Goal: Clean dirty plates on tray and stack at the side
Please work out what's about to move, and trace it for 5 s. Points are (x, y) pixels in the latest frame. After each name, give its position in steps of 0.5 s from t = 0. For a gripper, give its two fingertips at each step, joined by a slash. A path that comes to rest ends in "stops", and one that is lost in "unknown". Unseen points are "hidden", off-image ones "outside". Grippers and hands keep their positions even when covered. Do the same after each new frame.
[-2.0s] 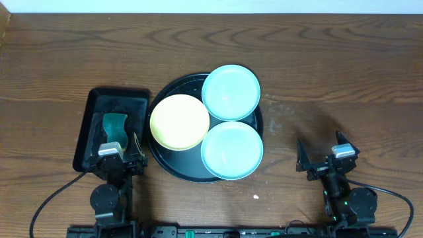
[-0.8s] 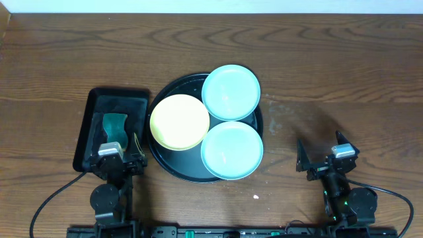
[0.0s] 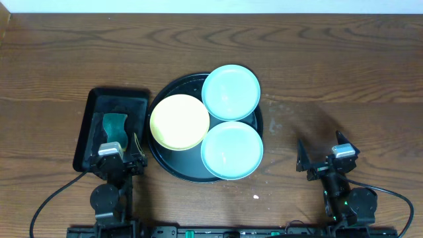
robot's left gripper: (107, 139)/(134, 135) (107, 139)/(134, 134) (99, 129)/(127, 123) (92, 110)/(121, 103) (100, 105)/(127, 98) (104, 110)/(130, 102) (84, 116)/(109, 104) (81, 117)/(106, 105) (81, 117)/(106, 105) (81, 117)/(106, 105) (92, 131)/(114, 121)
robot's right gripper: (299, 139)/(335, 132) (300, 138)/(336, 131) (307, 118)/(346, 111) (296, 83)/(331, 76) (285, 85)/(315, 84) (247, 84)/(266, 84) (207, 104)/(219, 102) (206, 118)/(213, 116) (208, 119)/(213, 118) (208, 120)/(208, 120) (206, 119)/(206, 119)

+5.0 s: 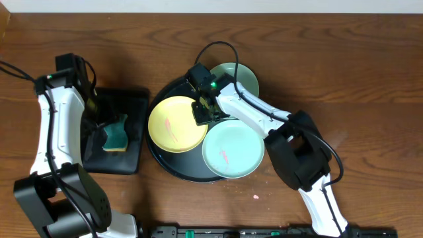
green and yellow sponge: (115, 132) (115, 132) (116, 132) (117, 129) (138, 109) (160, 120) (184, 126) (174, 115) (194, 123) (176, 114) (143, 110)
robot's left gripper: (92, 131)/(114, 121) (101, 136)/(120, 129) (113, 136)/(120, 134) (116, 133)/(117, 132) (137, 111)/(139, 110) (164, 129)/(166, 129) (186, 130)/(187, 129) (170, 118)/(172, 118) (197, 127)/(199, 126) (172, 118)/(174, 118) (137, 113)/(139, 112)

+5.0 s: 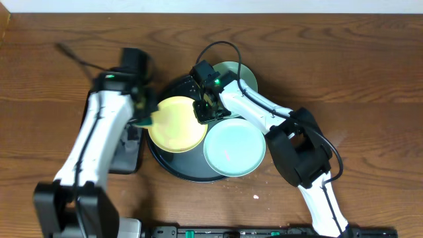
yellow plate: (178, 124) (178, 124) (186, 118) (189, 107) (189, 106) (189, 106) (233, 81) (290, 75) (303, 98) (298, 110) (298, 110)
green and yellow sponge: (143, 110) (113, 119) (114, 118) stops
robot's left gripper: (137, 113)/(139, 112) (109, 120)/(111, 119) (109, 120)/(111, 119) (109, 120)/(111, 119) (109, 120)/(111, 119) (109, 120)/(111, 119) (109, 120)/(111, 119) (109, 119)/(111, 118) stops
robot's right gripper: (204, 120)/(207, 119) (205, 119)/(205, 119) (212, 100)/(212, 100) (208, 85)/(208, 85) (204, 76)/(204, 76) (207, 87)/(207, 87) (251, 63)/(251, 63) (344, 72)/(344, 72) (330, 107)/(330, 107) (318, 107)/(330, 110) (268, 118)/(280, 117)

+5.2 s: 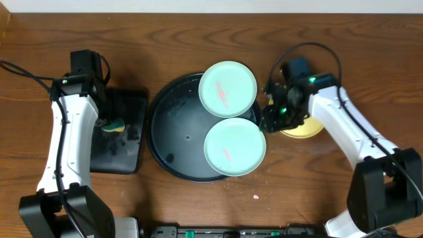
mint green plate: (235, 147) (235, 148) (227, 143) (192, 118) (187, 131) (186, 130) stops
green and yellow sponge: (113, 115) (113, 115) (113, 115) (114, 114) (126, 109) (162, 118) (182, 128) (187, 128) (187, 124) (187, 121) (177, 109)
robot's left gripper: (109, 116)/(111, 115) (109, 116)/(111, 115) (109, 116)/(111, 115) (109, 116)/(111, 115) (120, 111)/(122, 110) (166, 118)/(168, 118) (181, 135)/(182, 135) (192, 132)/(193, 132) (172, 136)/(174, 135) (169, 132)/(171, 132) (189, 119)/(190, 119)
robot's right gripper: (260, 130)/(271, 129) (261, 141)/(266, 140) (256, 141)/(256, 141) (217, 106)/(217, 106) (214, 125)/(214, 125) stops

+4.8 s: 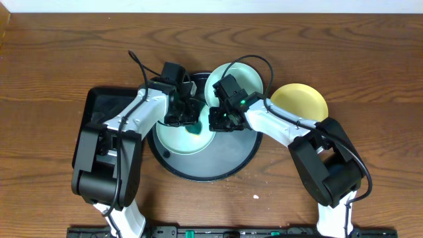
mint green plate: (186, 126) (186, 127) (192, 121) (192, 101) (192, 81) (197, 97) (241, 93) (301, 91) (303, 105) (299, 110) (299, 110)
green and yellow sponge: (194, 118) (153, 96) (114, 91) stops
robot's left gripper: (195, 121)/(196, 121) (152, 98)/(154, 97) (112, 93)/(114, 92) stops
robot's right gripper: (214, 126)/(214, 126) (214, 125)/(214, 125) (218, 109)/(218, 109) (218, 89)/(218, 89) (215, 75)/(215, 75) (222, 93)/(222, 93) (259, 80)/(259, 80) (342, 96)/(342, 96) (320, 110)/(328, 113) (293, 75)/(308, 77) (251, 73)/(263, 70)

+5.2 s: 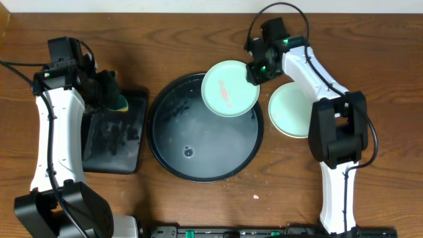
mint green plate: (231, 89) (221, 95) (206, 106) (194, 116) (194, 116) (193, 115) (193, 114) (193, 114) (193, 112) (194, 105) (195, 98)
green and yellow sponge: (116, 93) (125, 93) (145, 94) (167, 99) (192, 117) (195, 117) (183, 110) (187, 108) (185, 105) (163, 103) (141, 100)
robot's left gripper: (113, 96)/(115, 95) (113, 96)/(115, 95) (132, 95)/(133, 94) (170, 101)/(171, 101) (188, 119)/(190, 119) (200, 118)/(202, 118) (171, 120)/(173, 119) (202, 115)/(204, 115) (175, 109)/(177, 108) (149, 93)/(151, 93) (126, 99)/(128, 98)
robot's right gripper: (249, 79)/(254, 77) (250, 77)/(250, 77) (221, 106)/(221, 106) (220, 111)/(220, 111) (220, 111)/(220, 111) (220, 111)/(220, 111) (220, 111)/(220, 111) (220, 111)/(220, 111) (220, 111)/(220, 111) (219, 111)/(219, 111) (225, 88)/(225, 88)

